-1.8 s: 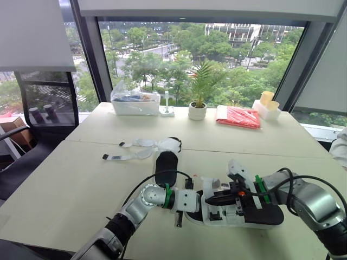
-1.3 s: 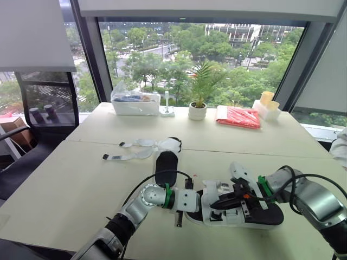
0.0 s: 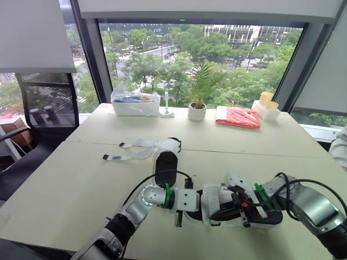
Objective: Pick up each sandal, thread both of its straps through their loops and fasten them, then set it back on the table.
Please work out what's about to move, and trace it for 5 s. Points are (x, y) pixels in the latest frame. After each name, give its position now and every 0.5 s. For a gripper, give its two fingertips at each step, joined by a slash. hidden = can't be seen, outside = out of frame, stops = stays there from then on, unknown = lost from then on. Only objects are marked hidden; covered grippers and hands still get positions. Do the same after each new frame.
white and black sandal: (233, 209) (233, 209) (233, 209) (233, 209) (233, 209) (235, 213) (235, 213) (235, 213) (235, 214) (236, 215) (237, 216)
right gripper: (209, 217)/(210, 219) (226, 210)/(222, 237) (235, 213)/(226, 236) (235, 213)/(221, 233) (234, 216)/(221, 236) (236, 227)/(225, 249) (223, 227)/(212, 250) (215, 226)/(206, 241) (210, 238)/(207, 241) (211, 253)/(210, 256) (211, 234)/(211, 237)

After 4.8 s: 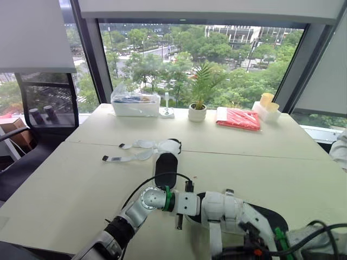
white and black sandal: (237, 216) (237, 216) (237, 216) (237, 216) (237, 216) (237, 216) (237, 216) (237, 216) (236, 216) (234, 214) (228, 209)
white and black sandal: (165, 161) (165, 161) (165, 161) (165, 161) (165, 161) (165, 161) (165, 161) (165, 161) (165, 161) (163, 160) (158, 158)
left gripper: (209, 211)/(209, 213) (210, 211)/(210, 213) (210, 211)/(210, 213) (210, 211)/(210, 214) (210, 212)/(210, 214) (210, 212)/(210, 214) (210, 212)/(210, 214) (210, 212)/(210, 214) (210, 212)/(210, 214) (205, 210)/(205, 212) (192, 206)/(192, 208)
right gripper: (213, 255)/(211, 257) (210, 203)/(210, 206) (213, 195)/(214, 198) (211, 191)/(211, 194) (210, 187)/(209, 190) (209, 182)/(208, 186) (209, 177)/(208, 179) (213, 178)/(213, 180) (219, 178)/(217, 186) (234, 174)/(229, 188) (240, 181)/(240, 196)

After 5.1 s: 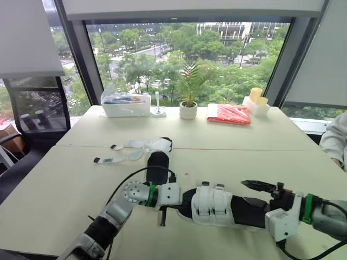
white and black sandal: (227, 209) (226, 206) (226, 206) (244, 165) (245, 167) stops
white and black sandal: (157, 158) (157, 158) (157, 158) (157, 158) (157, 158) (157, 158) (157, 158) (163, 157) (178, 156) (184, 164) (183, 177)
left gripper: (189, 205)/(189, 207) (177, 190)/(176, 191) (173, 177)/(173, 178) (171, 171)/(170, 173) (168, 165)/(168, 167) (165, 154)/(164, 159) (166, 146)/(164, 154) (174, 142)/(172, 151) (190, 137)/(189, 146) (197, 148)/(195, 157) (197, 171)/(194, 176)
right gripper: (241, 182)/(242, 198) (204, 187)/(209, 199) (204, 194)/(208, 199) (230, 142)/(229, 150) (233, 149)/(230, 162) (226, 160)/(219, 181) (214, 166)/(202, 189) (217, 165)/(203, 187) (227, 158)/(212, 177) (234, 154)/(218, 172) (239, 152)/(221, 170)

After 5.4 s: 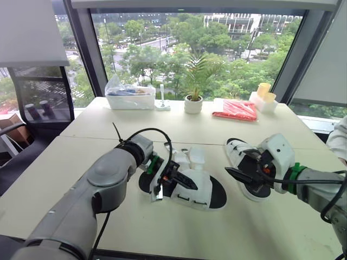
white and black sandal: (247, 167) (247, 167) (247, 167) (247, 167) (247, 167) (247, 167) (246, 168) (242, 168) stops
white and black sandal: (183, 188) (182, 191) (179, 191) (179, 191) (179, 191) (179, 191) (179, 191) (176, 190) stops
left gripper: (197, 188)/(194, 192) (198, 193)/(192, 195) (185, 177)/(173, 188) (159, 137)/(149, 148) (143, 113)/(137, 121) (151, 140)/(149, 142) (153, 144)/(151, 145) (159, 152)/(158, 153) (164, 159)/(163, 160) (171, 158)/(168, 161) (177, 151)/(171, 157)
right gripper: (242, 151)/(224, 168) (240, 153)/(223, 170) (235, 157)/(219, 174) (234, 160)/(218, 178) (232, 166)/(218, 184) (228, 175)/(217, 192) (220, 185)/(216, 192) (205, 193)/(204, 196) (196, 195)/(196, 198) stops

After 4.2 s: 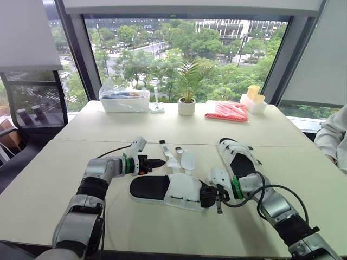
left gripper: (166, 162)/(165, 163) (175, 155)/(169, 159) (175, 150)/(169, 157) (168, 151)/(165, 157) (168, 151)/(164, 157) (176, 150)/(170, 157) (179, 148)/(176, 152) (178, 137)/(177, 139) (174, 194)/(173, 197) (171, 218)/(170, 220) (170, 200)/(164, 219)

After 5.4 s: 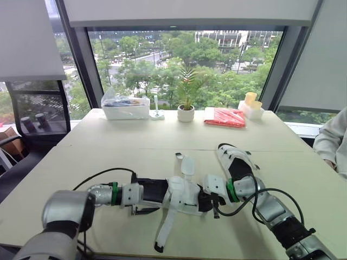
left gripper: (158, 187)/(160, 208) (155, 187)/(154, 193) (155, 177)/(157, 185) (158, 133)/(169, 138) (175, 155)/(177, 159) (162, 185)/(164, 196) (158, 193)/(159, 213) (159, 190)/(158, 215) (163, 181)/(160, 204) (152, 124)/(162, 131) (152, 118)/(155, 118)

